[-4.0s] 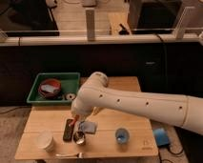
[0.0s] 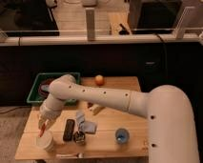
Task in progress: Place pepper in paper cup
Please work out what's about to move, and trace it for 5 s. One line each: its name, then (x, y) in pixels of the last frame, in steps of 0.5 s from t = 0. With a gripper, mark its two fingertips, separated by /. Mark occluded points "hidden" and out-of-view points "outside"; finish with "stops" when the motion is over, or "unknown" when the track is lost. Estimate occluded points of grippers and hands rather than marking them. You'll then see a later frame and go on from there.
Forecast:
red chili pepper: (43, 128) (41, 131) (39, 134) (41, 136) (43, 138) (44, 140) stops
robot's right gripper: (40, 129)/(38, 129) (39, 130)/(38, 130) (36, 134)/(34, 134) (40, 137)/(33, 138) (51, 138)/(26, 141) (54, 138)/(25, 142) (54, 138)/(25, 141) (55, 137)/(26, 139) stops

